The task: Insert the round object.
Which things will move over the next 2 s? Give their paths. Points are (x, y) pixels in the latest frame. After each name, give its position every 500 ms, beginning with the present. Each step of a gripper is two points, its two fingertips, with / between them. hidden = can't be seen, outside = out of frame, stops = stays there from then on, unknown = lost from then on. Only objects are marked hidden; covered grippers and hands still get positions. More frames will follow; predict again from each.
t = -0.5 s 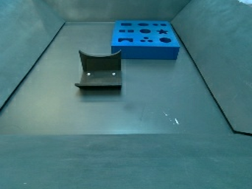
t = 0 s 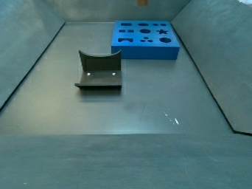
brown cylindrical peg: (143, 0) (150, 5) (149, 14) (148, 17) (146, 24)
robot gripper: outside outside (143, 10)/(156, 10) (142, 11)/(155, 11) (139, 19)/(153, 19)

